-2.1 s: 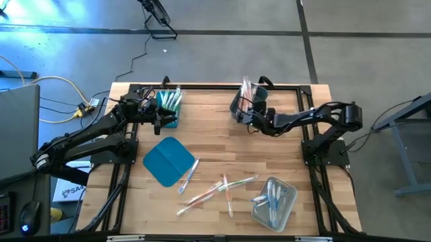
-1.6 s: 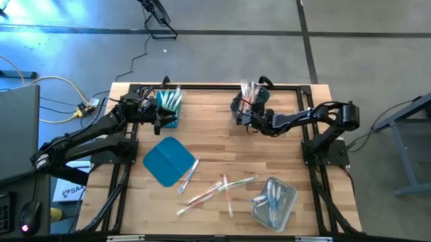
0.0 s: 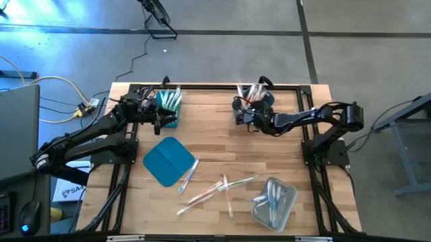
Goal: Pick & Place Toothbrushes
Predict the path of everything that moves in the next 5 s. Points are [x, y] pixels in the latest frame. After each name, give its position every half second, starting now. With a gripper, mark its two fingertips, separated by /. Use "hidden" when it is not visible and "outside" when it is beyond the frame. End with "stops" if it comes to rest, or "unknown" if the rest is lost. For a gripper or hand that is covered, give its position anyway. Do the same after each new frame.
robot's left gripper: [176, 113]/[177, 118] [176, 113]/[177, 118] [176, 113]/[177, 118] [177, 117]/[177, 121] [181, 132]/[182, 137] [182, 155]/[183, 159] [188, 163]/[189, 168] [188, 165]/[191, 170] [188, 171]/[192, 175] [188, 172]/[192, 176] [187, 175]/[191, 179]
robot's right gripper: [243, 110]/[247, 109] [243, 107]/[245, 106] [236, 126]/[236, 126] [237, 134]/[237, 134] [248, 135]/[248, 135] [244, 128]/[244, 128] [244, 132]/[244, 132] [251, 127]/[251, 127] [257, 124]/[257, 124] stops

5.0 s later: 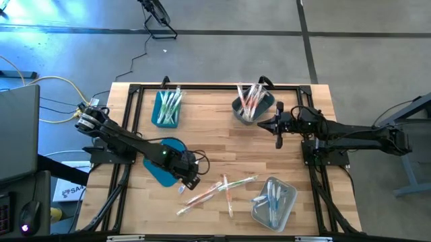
blue wrapped toothbrush: [189, 175] [189, 175] [189, 175] [189, 175] [190, 177] [195, 180] [208, 157] [223, 131] [228, 123] stops
robot's left gripper: [187, 175]/[191, 179] [187, 172]/[191, 177] [187, 174]/[191, 178] [188, 176]/[193, 180] [189, 178]/[191, 180] [196, 186]/[196, 186] [204, 161]/[204, 161] [222, 131]/[222, 131] [226, 126]/[226, 127] stops
robot's right gripper: [257, 124]/[257, 124] [257, 124]/[257, 124] [257, 124]/[257, 124] [257, 124]/[257, 124] [257, 124]/[257, 124] [257, 124]/[257, 124] [257, 125]/[257, 125] [257, 125]/[257, 125] [251, 122]/[251, 122] [245, 121]/[245, 120] [240, 127]/[240, 118]

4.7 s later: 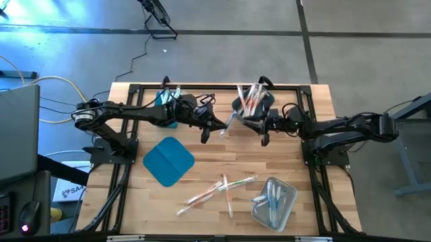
blue wrapped toothbrush: [229, 122] [230, 124] [231, 123] [231, 124] [231, 124] [231, 123] [234, 121] [244, 126] [253, 143] [262, 161] [269, 178]
robot's left gripper: [226, 126]/[226, 127] [228, 127]/[228, 128] [227, 128]/[227, 128] [227, 128]/[227, 128] [227, 127]/[227, 128] [227, 124]/[228, 129] [224, 120]/[225, 125] [205, 120]/[206, 125] [181, 122]/[182, 127] [178, 123]/[179, 128] [178, 124]/[179, 129]
robot's right gripper: [243, 123]/[244, 119] [234, 125]/[235, 117] [227, 129]/[227, 122] [227, 126]/[227, 125] [227, 126]/[227, 125] [227, 126]/[227, 125] [229, 123]/[229, 122] [240, 121]/[240, 120] [244, 130]/[244, 130] [259, 155]/[259, 155] [269, 178]/[269, 178]

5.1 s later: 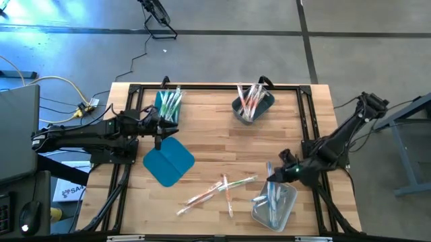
blue wrapped toothbrush: [271, 182] [274, 192] [274, 200] stops
robot's right gripper: [268, 180]/[268, 180] [272, 188]/[273, 188] [273, 194]/[277, 192] [277, 190]/[279, 188] [268, 165]/[268, 164] [259, 154]/[259, 154] [256, 147]/[256, 147] [269, 131]/[269, 131] [272, 121]/[272, 121] [268, 117]/[268, 117] [267, 121]/[267, 121]

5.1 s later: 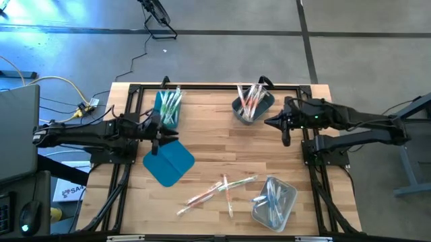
robot's left gripper: [179, 133]/[178, 138] [179, 153]/[179, 158] [186, 162]/[186, 167] [191, 164]/[191, 170] [192, 164]/[193, 170] [196, 163]/[197, 168] [206, 161]/[207, 166] [195, 145]/[197, 151] [188, 138]/[190, 143] [180, 132]/[182, 137] [175, 128]/[176, 134]
robot's right gripper: [265, 122]/[265, 122] [266, 130]/[266, 130] [275, 134]/[275, 134] [274, 133]/[274, 133] [275, 131]/[275, 131] [276, 131]/[276, 131] [275, 134]/[275, 134] [274, 134]/[274, 134] [273, 133]/[273, 133] [260, 135]/[260, 135] [247, 140]/[247, 139]

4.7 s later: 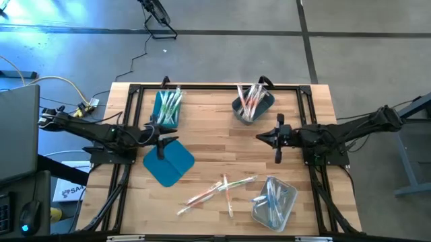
green wrapped toothbrush: [238, 183] [238, 183] [238, 183] [238, 183] [238, 183] [237, 182] [236, 178] [239, 165] [245, 142] [238, 128] [232, 129]
robot's right gripper: [256, 137]/[256, 137] [241, 146]/[241, 146] [237, 160]/[237, 160] [238, 178]/[237, 172] [237, 185]/[236, 178] [240, 182]/[238, 177] [238, 180]/[238, 179] [237, 167]/[237, 167] [250, 142]/[250, 142] [239, 127]/[239, 127] [228, 128]/[228, 128]

